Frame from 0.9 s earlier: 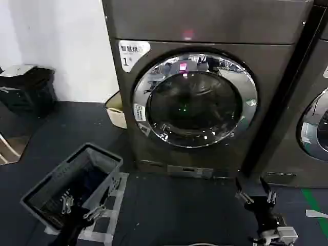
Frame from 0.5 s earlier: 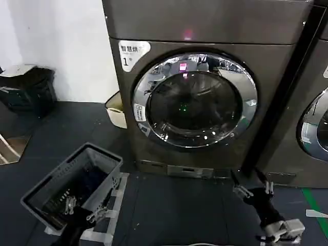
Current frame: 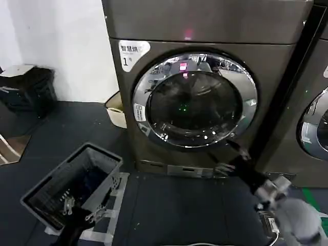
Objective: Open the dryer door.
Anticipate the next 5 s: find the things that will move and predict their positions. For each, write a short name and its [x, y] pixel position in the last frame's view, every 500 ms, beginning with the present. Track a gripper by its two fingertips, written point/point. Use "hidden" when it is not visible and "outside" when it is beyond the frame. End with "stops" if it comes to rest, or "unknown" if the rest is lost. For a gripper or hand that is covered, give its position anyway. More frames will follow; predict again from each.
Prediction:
round glass dryer door: [195, 100] [195, 100] [195, 100] [195, 100] [194, 101] [192, 106] [194, 119] [202, 130] [210, 140] [221, 146] [242, 152]
left gripper: [77, 184]/[111, 189] [79, 187]/[113, 193] [81, 189]/[115, 195] [83, 188]/[117, 194] [79, 184]/[113, 190] [72, 173]/[106, 180] [70, 159]/[98, 166] [96, 149]/[116, 160] [125, 146]/[139, 159] [160, 154]/[173, 173] [196, 162]/[209, 187]
right gripper: [208, 153]/[227, 140] [170, 144]/[187, 130] [143, 132]/[159, 117] [136, 128]/[150, 112] [131, 131]/[145, 114] [131, 151]/[142, 126] [145, 177]/[151, 147] [166, 204]/[169, 170] [188, 216]/[189, 181] [246, 196]/[242, 168] [288, 181]/[282, 158]

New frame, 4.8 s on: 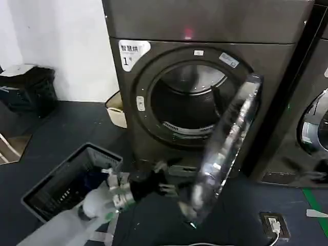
round glass dryer door: [228, 150] [265, 155] [291, 159] [301, 158] [314, 152] [318, 149] stops
left gripper: [182, 158]/[195, 182] [217, 168]/[229, 193] [250, 173]/[262, 199] [278, 168]/[292, 194] [285, 153]/[302, 177] [262, 141]/[280, 162] [268, 140]/[285, 162] [282, 140]/[302, 166] [205, 146]/[220, 170] [146, 162]/[159, 187] [95, 171]/[105, 196]

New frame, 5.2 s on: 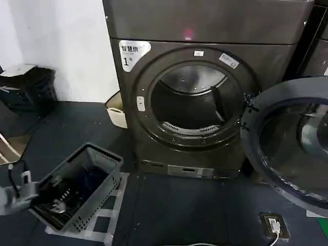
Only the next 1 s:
left gripper: [73, 175]/[82, 201] [54, 176]/[60, 205] [53, 175]/[58, 204]

